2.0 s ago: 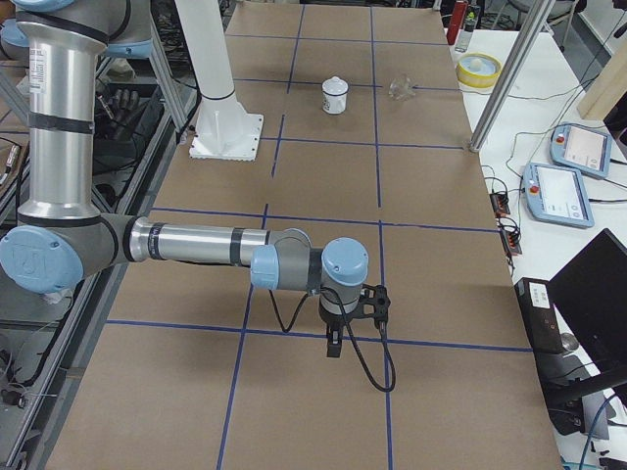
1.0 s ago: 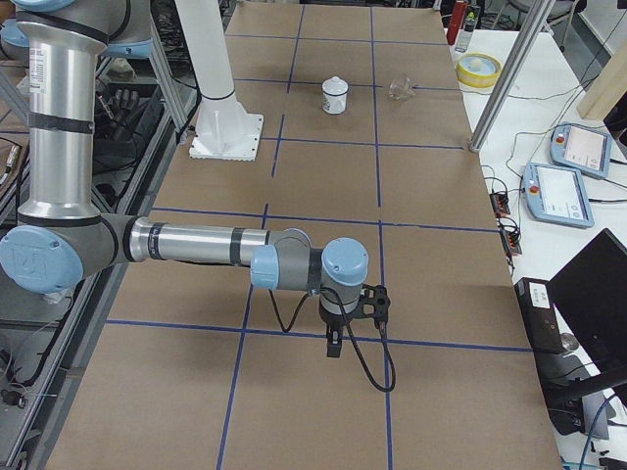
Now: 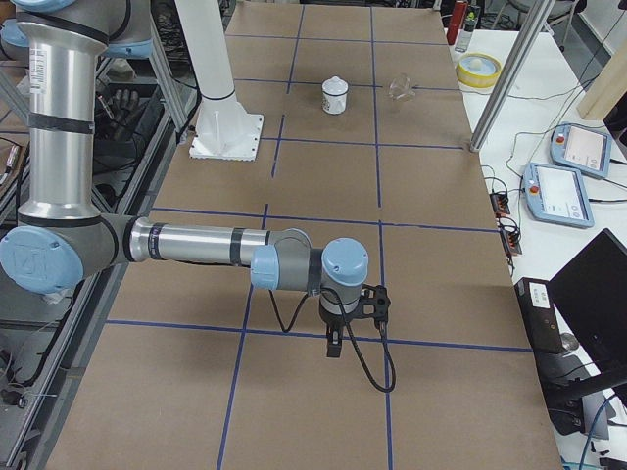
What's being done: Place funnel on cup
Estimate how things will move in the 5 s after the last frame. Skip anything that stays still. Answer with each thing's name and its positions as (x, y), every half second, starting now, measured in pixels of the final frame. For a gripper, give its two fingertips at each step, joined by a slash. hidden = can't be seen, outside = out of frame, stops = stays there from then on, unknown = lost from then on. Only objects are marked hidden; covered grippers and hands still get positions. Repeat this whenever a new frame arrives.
white knobbed lid: (335, 85) (335, 85) (335, 85) (335, 85) (335, 85) (335, 85) (335, 85) (335, 85) (334, 84) (329, 75) (324, 67)
robot's left gripper: outside (354, 22)/(355, 25) (345, 51)/(348, 59) (340, 67)/(344, 78) (333, 74)/(337, 85) (332, 78)/(336, 89) (333, 80)/(336, 89) (333, 83)/(335, 88) (334, 80)/(335, 84) (334, 56)/(334, 59) (321, 39)/(321, 43)

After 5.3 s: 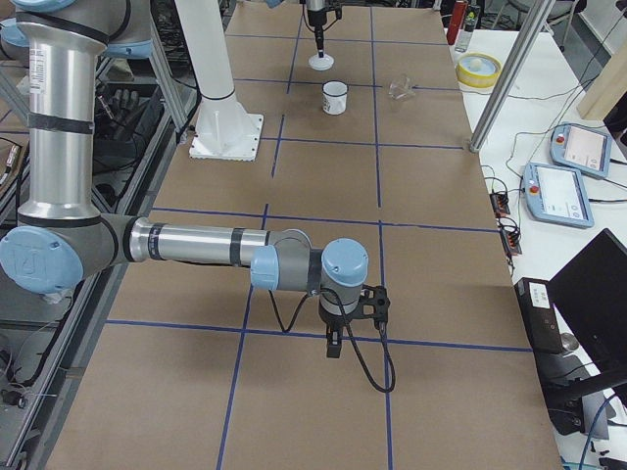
white knobbed lid: (321, 62) (319, 71) (317, 80) (315, 84) stops
robot's left gripper: (320, 57)/(320, 61) (315, 78)/(315, 81) (314, 82)/(314, 85) (313, 84)/(313, 87) (314, 78)/(314, 86) (336, 61)/(340, 66) (361, 64)/(374, 62) (382, 84)/(399, 79) (392, 88)/(407, 82) (399, 86)/(407, 83) (407, 82)/(409, 81)

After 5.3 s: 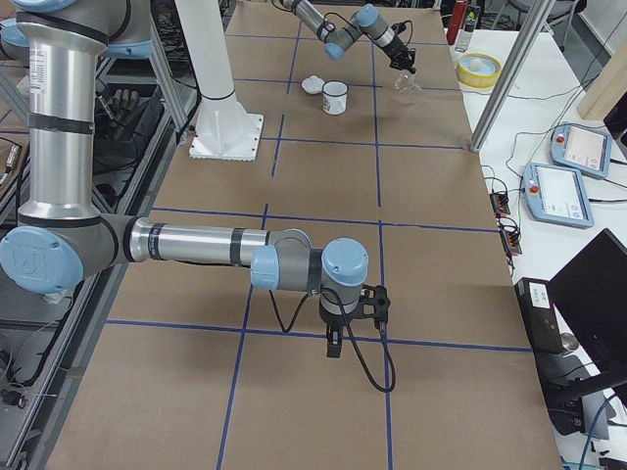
clear funnel: (406, 82) (393, 64) (374, 50) (346, 47) (342, 59) (338, 71) (334, 82) stops
robot's left gripper: (412, 76)/(412, 76) (407, 59)/(407, 59) (375, 40)/(376, 40) (343, 49)/(343, 49) (339, 65)/(339, 65) (342, 79)/(342, 80) (338, 90)/(338, 90) (337, 92)/(337, 92) (336, 93)/(337, 94) (332, 90)/(335, 99) (343, 60)/(344, 70)

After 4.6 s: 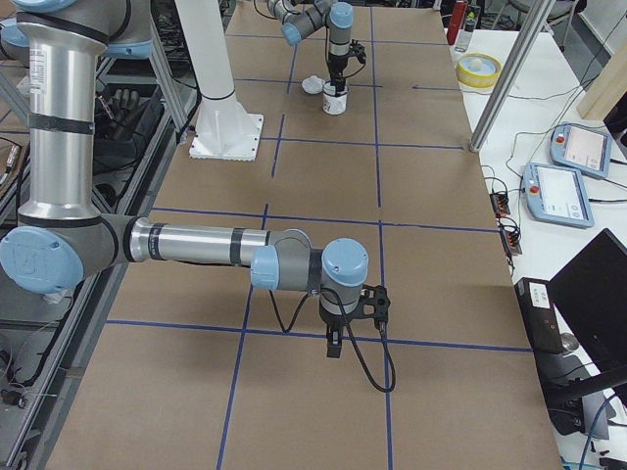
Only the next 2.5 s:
robot's left gripper: (331, 86)/(335, 97) (348, 51)/(348, 61) (367, 9)/(361, 19) outside outside outside

